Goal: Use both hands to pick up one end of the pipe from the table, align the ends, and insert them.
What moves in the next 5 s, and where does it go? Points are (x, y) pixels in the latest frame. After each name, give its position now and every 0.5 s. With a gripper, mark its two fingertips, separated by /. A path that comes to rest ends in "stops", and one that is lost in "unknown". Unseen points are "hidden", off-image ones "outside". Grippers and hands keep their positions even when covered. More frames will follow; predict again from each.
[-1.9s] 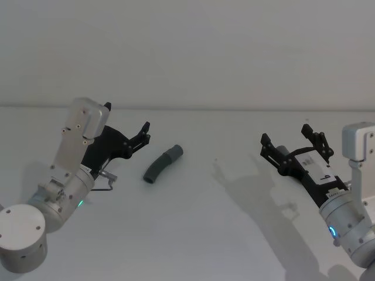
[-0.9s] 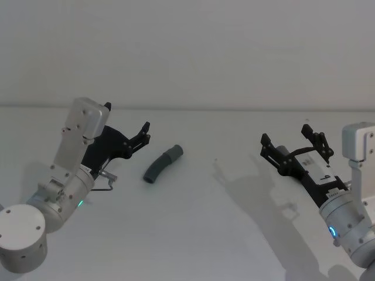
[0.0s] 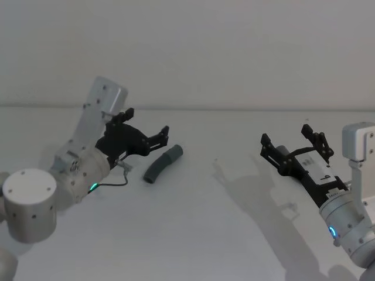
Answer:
robot's left gripper: (133, 109)/(167, 128) (150, 116)/(179, 138) (152, 124)/(179, 146) (153, 133)/(179, 153) (154, 137)/(180, 157) (155, 139)/(181, 159) (155, 142)/(181, 161) (155, 146)/(181, 165) (160, 151)/(176, 162) (163, 154)/(172, 160) (163, 154)/(172, 160)
robot's right gripper: (264, 137)/(303, 127) (264, 137)/(303, 127) (264, 137)/(303, 127) (264, 137)/(303, 127) (264, 137)/(303, 127) (264, 137)/(303, 127) (264, 137)/(303, 127) (264, 137)/(303, 127) (264, 137)/(303, 127) (264, 137)/(303, 127) (269, 144)/(306, 132)

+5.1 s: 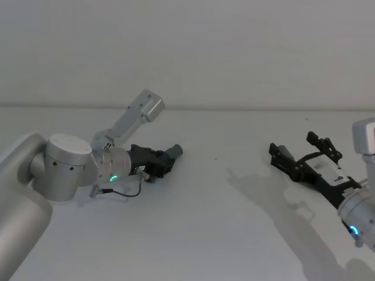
gray corrugated pipe with socket: (299, 171) (299, 171) (299, 171) (299, 171) (299, 171) (299, 171) (299, 171) (299, 171) (292, 170) (286, 170) (286, 170)
robot's right gripper: (272, 147)/(308, 135) (287, 158)/(320, 145) (288, 163)/(318, 146) (286, 170)/(313, 151) (283, 172)/(308, 154) (280, 178)/(304, 160) (277, 180)/(300, 161) (276, 180)/(297, 162) (280, 175)/(292, 165) (283, 173)/(290, 168) (283, 173)/(290, 168)

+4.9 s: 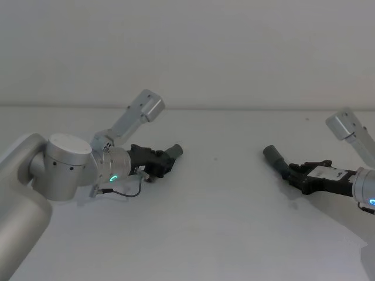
gray corrugated pipe with white connector: (165, 159) (165, 159) (165, 159) (167, 156) (169, 150) (171, 140) (174, 134) (175, 141) (177, 149) (179, 154) (179, 156)
gray corrugated pipe with socket: (286, 170) (286, 170) (283, 169) (282, 147) (278, 137) (270, 146) (263, 155) (262, 165) (261, 176) (261, 182) (262, 181)
robot's left gripper: (163, 154)/(172, 160) (163, 154)/(172, 160) (163, 154)/(172, 160) (163, 153)/(172, 160) (166, 144)/(175, 152) (168, 132)/(175, 141) (171, 127)/(176, 138) (175, 134)/(177, 146) (177, 145)/(176, 158) (180, 147)/(178, 160) (181, 148)/(179, 161)
robot's right gripper: (283, 173)/(290, 168) (283, 173)/(290, 168) (281, 172)/(287, 167) (280, 148)/(287, 143) (276, 134)/(282, 128) (269, 142)/(273, 135) (266, 164)/(268, 155) (269, 183)/(267, 174) (268, 188)/(266, 178) stops

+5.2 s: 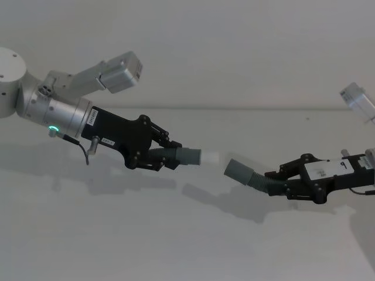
gray corrugated pipe with white connector: (180, 156) (182, 157) (182, 158) (181, 161) (182, 163) (184, 165) (185, 167) (185, 169) stops
robot's left gripper: (181, 149)/(179, 162) (182, 150)/(180, 163) (183, 151)/(180, 164) (182, 154)/(179, 167) (183, 155)/(180, 168) (185, 156)/(182, 170) (187, 161)/(184, 174) (187, 162)/(183, 175) stops

